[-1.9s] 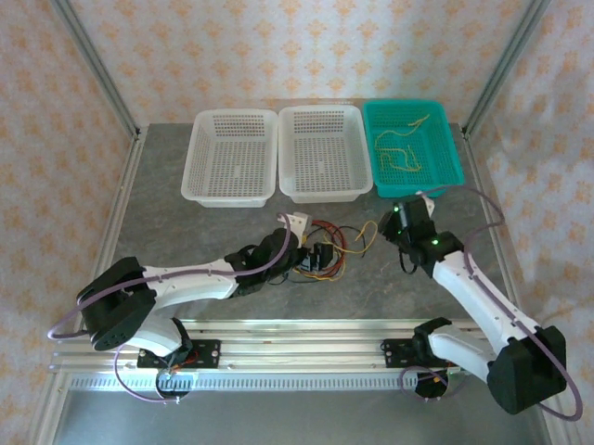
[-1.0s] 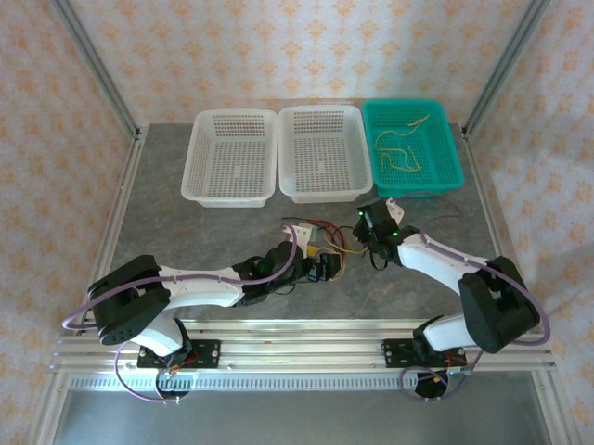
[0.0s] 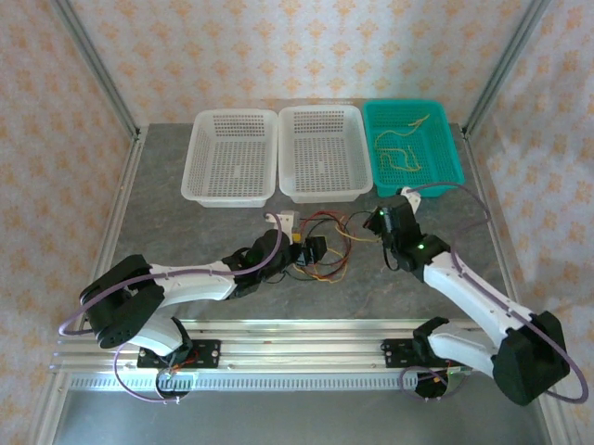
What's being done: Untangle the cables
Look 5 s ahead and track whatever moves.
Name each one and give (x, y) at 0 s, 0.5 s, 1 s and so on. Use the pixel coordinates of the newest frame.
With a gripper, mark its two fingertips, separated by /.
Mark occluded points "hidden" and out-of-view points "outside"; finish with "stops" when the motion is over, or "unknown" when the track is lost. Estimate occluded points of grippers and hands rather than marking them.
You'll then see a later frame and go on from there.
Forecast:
yellow cable: (355, 232) (343, 227) (327, 224) (302, 226) (328, 220) (361, 211) (391, 194) (405, 169) (404, 150) (400, 157) (399, 164)
short black cable: (338, 231) (331, 231) (321, 232) (303, 230) stops
red cable: (325, 244) (322, 244) (318, 245) (310, 248) stops
left gripper: (322, 237)/(325, 245) (308, 222)/(311, 230) (292, 209)/(295, 216) (270, 203)/(274, 210) (286, 208)/(292, 216) (310, 210)/(317, 219) (337, 193)/(344, 203) (355, 172)/(362, 181) (367, 152)/(374, 162) (370, 145)/(377, 154) (356, 158)/(362, 167)
right gripper: (365, 225)/(368, 222) (357, 213)/(360, 209) (343, 202)/(346, 198) (313, 197)/(316, 193) (342, 196)/(346, 192) (379, 194)/(383, 191) (406, 189)/(410, 186) (414, 170)/(418, 167) (407, 150)/(412, 147) (397, 148)/(406, 144) (384, 163)/(395, 156)

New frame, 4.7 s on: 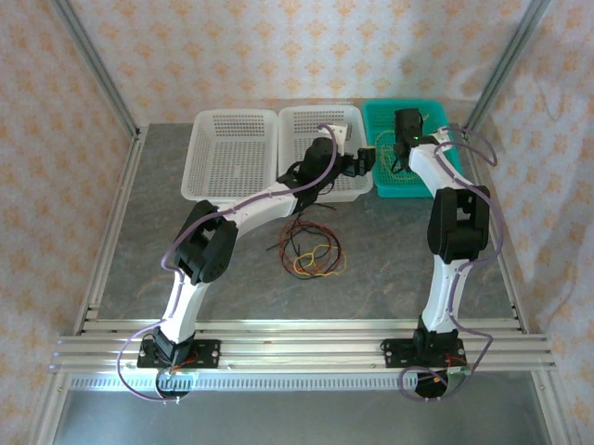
yellow cable: (318, 261) (318, 261) (318, 261) (318, 261) (318, 261) (318, 261) (318, 261) (320, 259) (328, 246) (335, 222) (335, 216)
left gripper: (369, 145)/(376, 154) (346, 166)/(353, 176) (324, 188)/(329, 197) (301, 210)/(306, 219) (311, 245)/(315, 256) (316, 258)/(320, 269) (316, 258)/(319, 266) (310, 243)/(313, 250) (299, 231)/(303, 237) (285, 222)/(289, 228) (288, 211)/(292, 217)
right gripper: (394, 150)/(406, 145) (376, 171)/(388, 164) (358, 192)/(370, 184) (340, 213)/(353, 204) (335, 243)/(346, 233) (333, 260)/(342, 249) (332, 268)/(337, 260) (335, 257)/(339, 252) (339, 245)/(343, 240) (348, 220)/(353, 215) (348, 214)/(353, 208)

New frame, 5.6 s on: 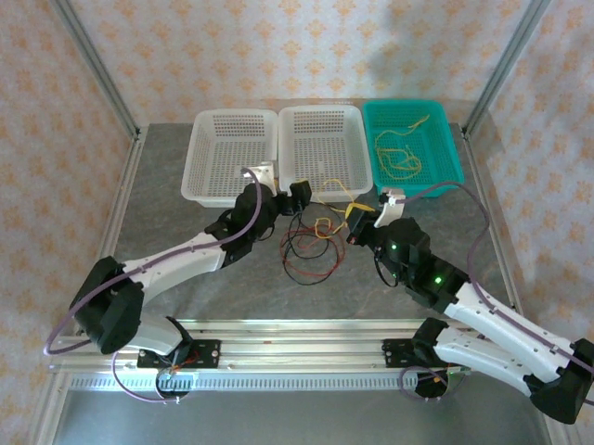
yellow cable: (333, 210) (338, 208) (343, 205) (345, 203) (334, 200) (333, 194) (340, 191) (345, 190) (366, 185) (378, 182) (387, 180)
short black cable: (314, 223) (317, 226) (320, 229) (322, 231) (321, 229) (321, 226) (321, 224) (320, 221) (325, 221) (320, 223) (311, 226)
left gripper: (306, 180)/(310, 186) (300, 192)/(307, 200) (294, 204)/(305, 213) (291, 217)/(306, 226) (302, 227)/(322, 239) (318, 225)/(338, 235) (329, 216)/(346, 225) (336, 211)/(342, 217) (333, 216)/(336, 221) (321, 220)/(324, 225) (309, 223)/(312, 228)
right gripper: (347, 210)/(352, 205) (354, 208)/(359, 203) (361, 206)/(366, 202) (365, 203)/(369, 200) (355, 199)/(360, 196) (354, 195)/(359, 193) (362, 194)/(366, 191) (370, 194)/(375, 191) (386, 192)/(390, 189) (392, 188)/(397, 185) (396, 183)/(401, 180)

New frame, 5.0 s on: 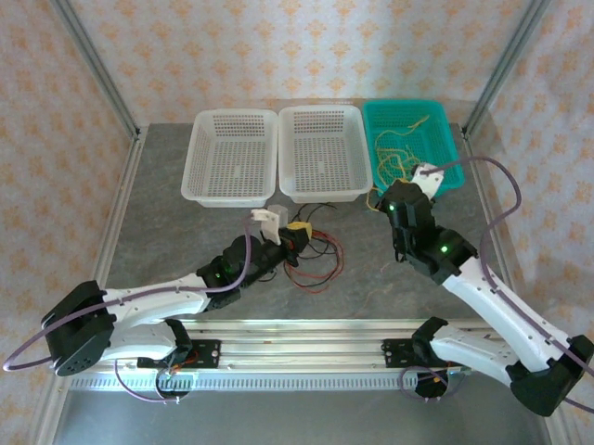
yellow cable: (388, 180) (392, 164) (409, 162) (406, 160) (394, 166) stops
short black cable: (310, 226) (305, 216) (311, 208) (314, 211) (314, 213) (314, 213) (314, 209) (317, 204) (321, 197) stops
left gripper: (308, 223)/(311, 228) (297, 209)/(299, 213) (306, 199)/(309, 203) (311, 203)/(314, 208) (311, 204)/(314, 209) (312, 204)/(315, 208) (310, 198)/(312, 203) (312, 192)/(315, 197) (314, 185)/(317, 189) stops
right gripper: (396, 183)/(401, 180) (390, 162)/(394, 158) (410, 152)/(414, 148) (406, 146)/(410, 142) (402, 147)/(410, 137) (406, 139)/(419, 129) (376, 161)/(397, 157) (345, 211)/(369, 207) (329, 226)/(349, 218) (314, 216)/(330, 207) (317, 210)/(327, 205)

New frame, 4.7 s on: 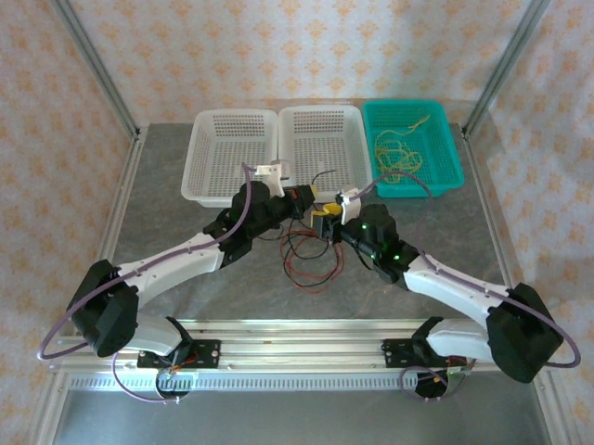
short black cable: (321, 197) (323, 200) (328, 201) (343, 193) (358, 184) (357, 140) (351, 132) (341, 149) (329, 166) (318, 171) (316, 172)
left gripper: (312, 185)/(315, 190) (312, 185)/(318, 191) (311, 189)/(319, 196) (303, 211)/(310, 219) (295, 233)/(302, 242) (285, 198)/(293, 207) (289, 177)/(297, 187) (291, 177)/(298, 187) (282, 185)/(289, 197) (285, 192)/(291, 204) (297, 211)/(300, 224)
right gripper: (312, 213)/(325, 206) (320, 209)/(328, 204) (330, 203)/(335, 200) (346, 187)/(351, 184) (362, 171)/(367, 168) (354, 129)/(359, 126) (343, 115)/(348, 113) (330, 129)/(334, 126) (316, 154)/(320, 146) (315, 149)/(321, 137) (332, 168)/(338, 155)

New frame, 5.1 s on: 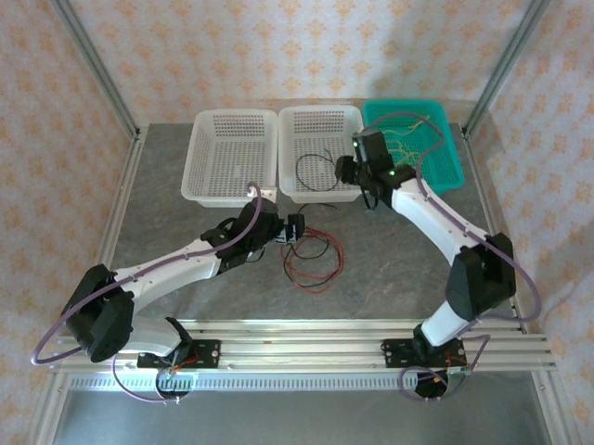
left gripper: (300, 215)/(303, 229) (303, 241)/(302, 257) (303, 246)/(301, 261) (304, 251)/(300, 266) (304, 254)/(300, 269) (304, 258)/(300, 270) (303, 260)/(299, 268) (304, 253)/(299, 263) (309, 252)/(304, 264) (312, 255)/(307, 268) (311, 260)/(305, 271)
right gripper: (336, 172)/(343, 159) (339, 231)/(344, 217) (341, 237)/(346, 223) (342, 243)/(348, 229) (343, 247)/(349, 233) (343, 247)/(349, 233) (346, 244)/(352, 230) (348, 240)/(353, 226) stops

